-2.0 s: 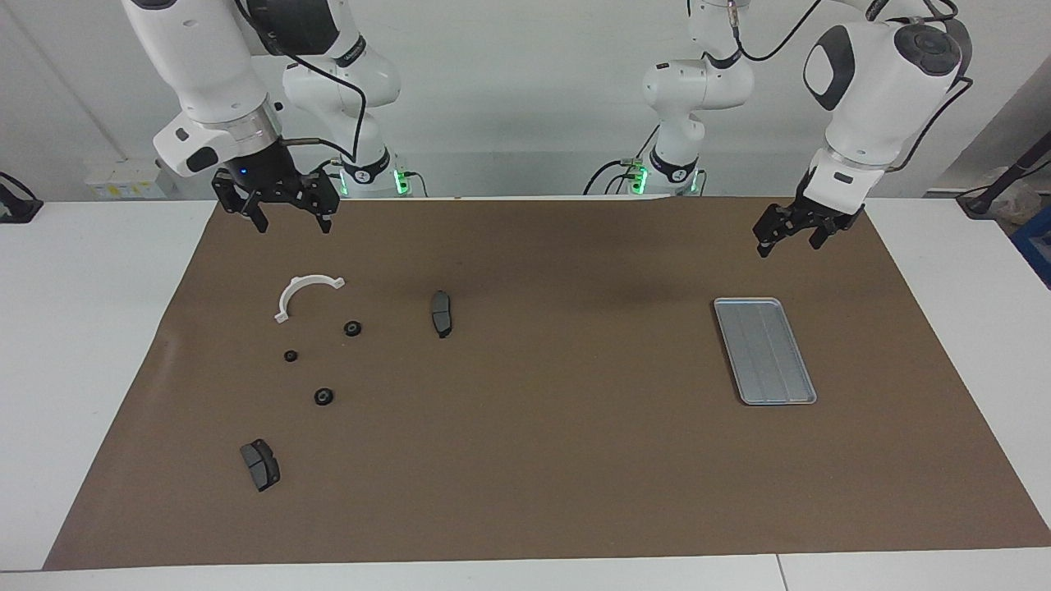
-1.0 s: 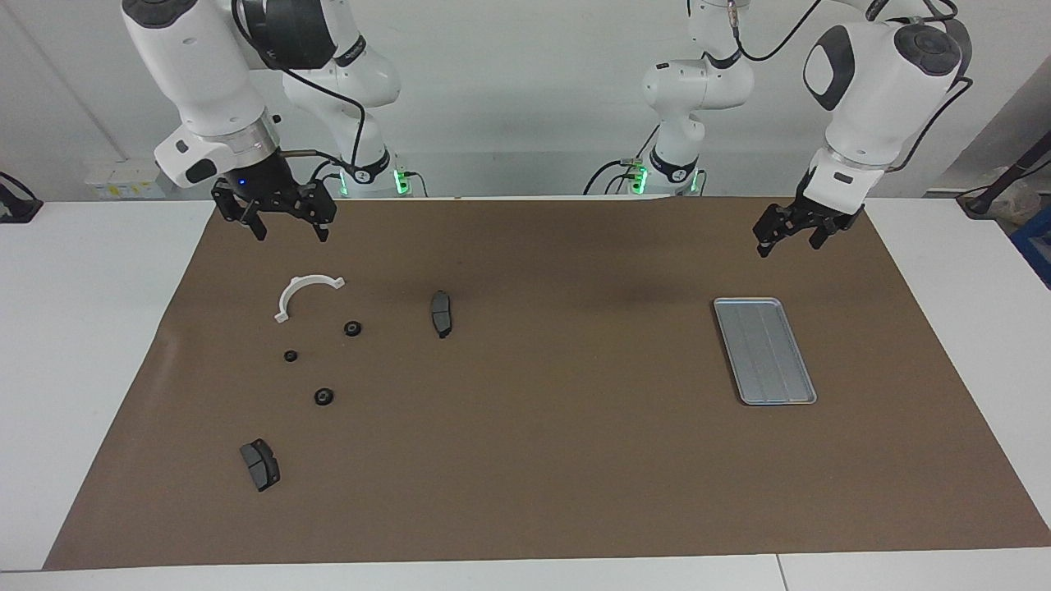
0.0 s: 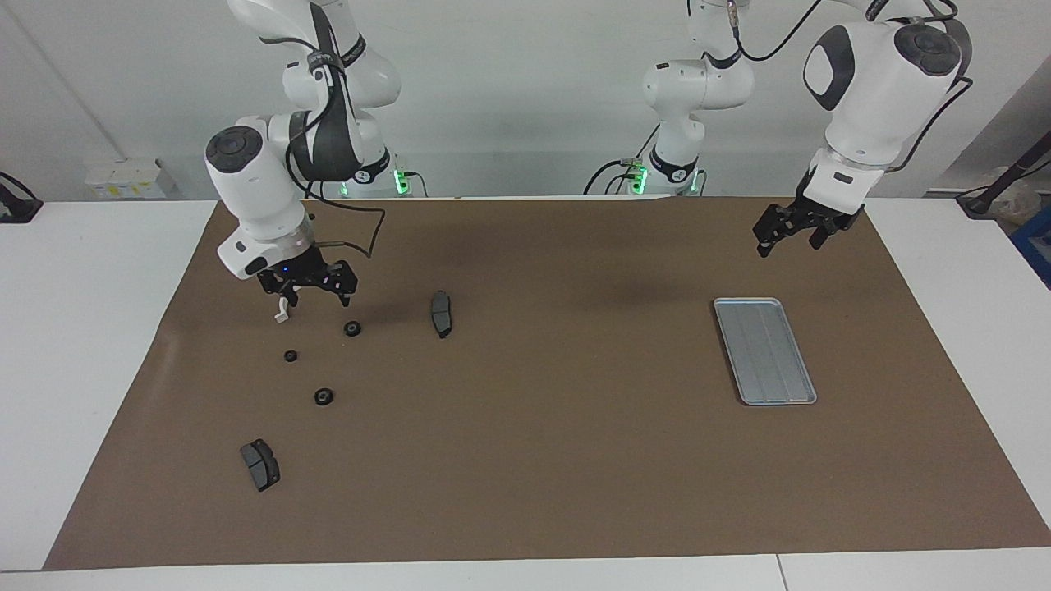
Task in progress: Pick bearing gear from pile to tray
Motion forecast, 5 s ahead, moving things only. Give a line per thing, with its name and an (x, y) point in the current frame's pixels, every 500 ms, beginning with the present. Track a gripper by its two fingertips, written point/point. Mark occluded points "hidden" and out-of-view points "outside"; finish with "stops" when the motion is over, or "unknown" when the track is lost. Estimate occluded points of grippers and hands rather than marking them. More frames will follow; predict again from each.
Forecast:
black bearing gear: (351, 328) (351, 328) (351, 328) (351, 328) (359, 328) (403, 324) (479, 323) (540, 328) (557, 331) stops
robot's left gripper: (767, 252)/(816, 244) (767, 252)/(816, 244) (767, 252)/(816, 244) (767, 252)/(816, 244) (767, 252)/(816, 244) (779, 251)/(826, 242) (759, 245)/(808, 238) (739, 246)/(789, 240) (735, 250)/(785, 244) (731, 249)/(780, 244) (643, 267)/(691, 261)
robot's right gripper: (295, 302)/(344, 302) (315, 332)/(358, 332) (329, 333)/(364, 333) (339, 332)/(367, 331) (347, 332)/(363, 332) (392, 326)/(408, 327) (469, 323)/(485, 326) (542, 329)/(557, 333) (549, 331)/(565, 335) (503, 334)/(545, 345) (408, 338)/(452, 347)

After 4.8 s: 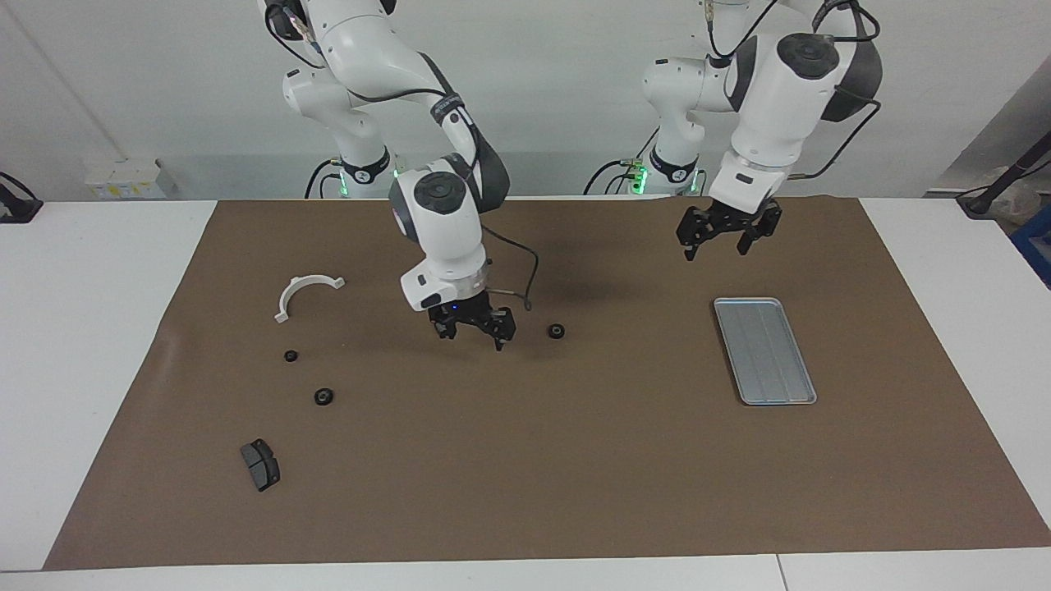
black bearing gear: (557, 332) (557, 332) (557, 332) (557, 332) (557, 332) (557, 332) (557, 332) (557, 332) (557, 332) (570, 342) (674, 360)
black bearing gear: (323, 396) (323, 396) (323, 396) (323, 396) (323, 396) (328, 392) (338, 382) (352, 365) (400, 338) (451, 332) (506, 325)
robot's left gripper: (693, 257)/(742, 251) (600, 281)/(647, 276) (553, 312)/(598, 311) (541, 334)/(585, 333) (533, 331)/(576, 329) (538, 333)/(574, 331) (541, 336)/(567, 335) (546, 337)/(563, 337) (546, 337)/(562, 337) (566, 347)/(582, 346) (671, 371)/(688, 368)
robot's right gripper: (454, 337)/(497, 347) (365, 346)/(412, 351) (313, 372)/(361, 375) (303, 393)/(349, 397) (311, 396)/(343, 399) (316, 397)/(333, 399) (324, 383)/(342, 384) (342, 367)/(360, 368) (394, 337)/(413, 339) (446, 333)/(464, 334) (498, 327)/(515, 329)

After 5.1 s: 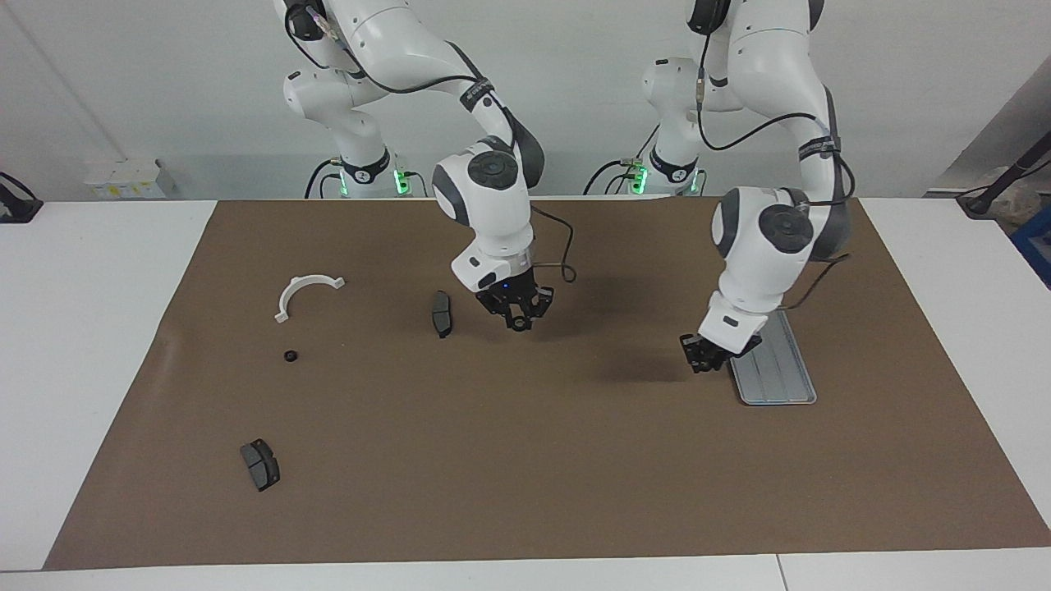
black bearing gear: (700, 364) (761, 349) stops
black bearing gear: (519, 323) (535, 329) (536, 335) (535, 337) (535, 337) (535, 337) (535, 337) (535, 337) (535, 337) (535, 337) (565, 338)
robot's left gripper: (701, 369)/(718, 367) (771, 352)/(789, 352) (765, 348)/(784, 348) (733, 354)/(759, 353) (591, 336)/(617, 334) (544, 339)/(583, 341) (530, 351)/(565, 354) (517, 341)/(548, 345) (520, 338)/(547, 341) (525, 337)/(541, 339) (541, 341)/(558, 341)
robot's right gripper: (511, 326)/(528, 327) (529, 332)/(545, 333) (519, 334)/(549, 337) (464, 344)/(501, 348) (376, 338)/(416, 340) (307, 344)/(348, 342) (274, 348)/(311, 345) (276, 358)/(307, 356) (278, 358)/(305, 356) (284, 357)/(295, 356) (295, 356)/(306, 354)

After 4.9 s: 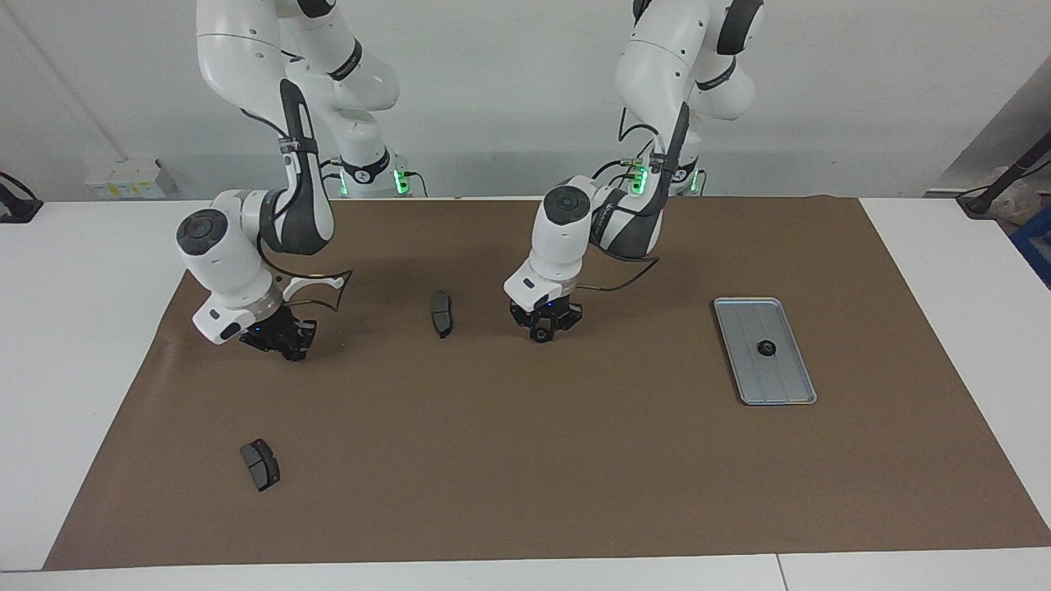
black bearing gear: (540, 335) (660, 350) (770, 340) (771, 330) stops
small black bearing gear: (296, 356) (367, 349) (450, 343) (508, 343) (534, 345) stops
robot's left gripper: (532, 337)/(548, 338) (640, 366)/(657, 364) (772, 342)/(789, 343) (769, 324)/(785, 326) (763, 324)/(799, 329) (632, 332)/(667, 329) (561, 346)/(591, 345) (535, 363)/(562, 363) (521, 351)/(546, 352) stops
robot's right gripper: (290, 356)/(301, 355) (344, 351)/(356, 350) (444, 344)/(455, 345) (518, 341)/(529, 343) (515, 343)/(546, 350) (453, 352)/(498, 359) (385, 333)/(433, 340) (321, 297)/(374, 302) (267, 267)/(324, 270) (255, 244)/(313, 245) (255, 242)/(315, 238)

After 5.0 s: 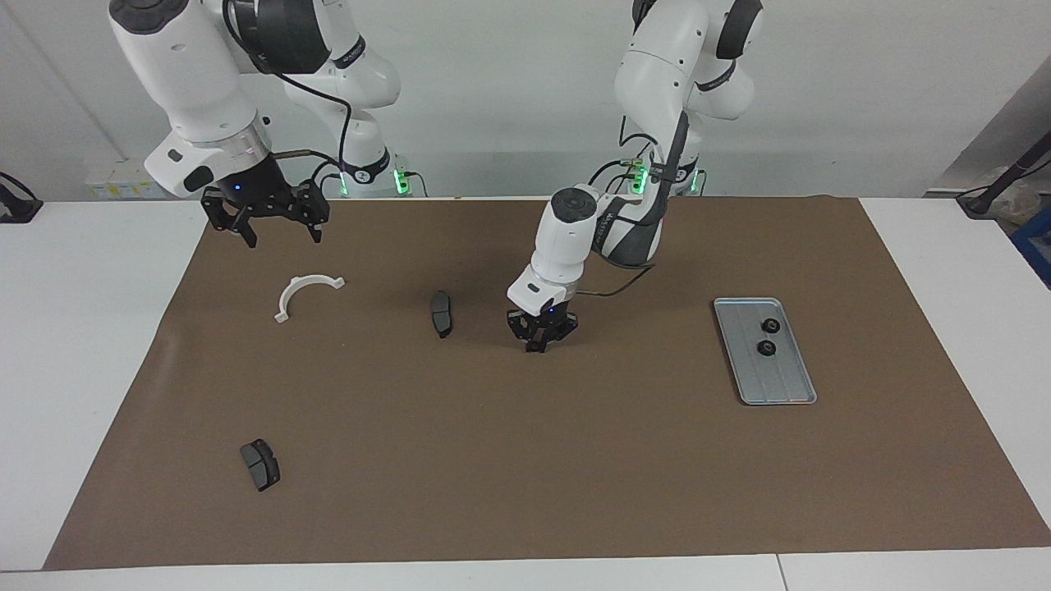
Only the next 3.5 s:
small black bearing gear: (534, 346) (534, 346) (624, 359) (710, 363) (761, 350) (752, 350) stops
robot's left gripper: (528, 350)/(539, 351) (529, 351)/(540, 351) (597, 373)/(609, 371) (723, 366)/(735, 365) (763, 345)/(775, 346) (750, 337)/(790, 340) (770, 290)/(819, 295) (791, 218)/(844, 220)

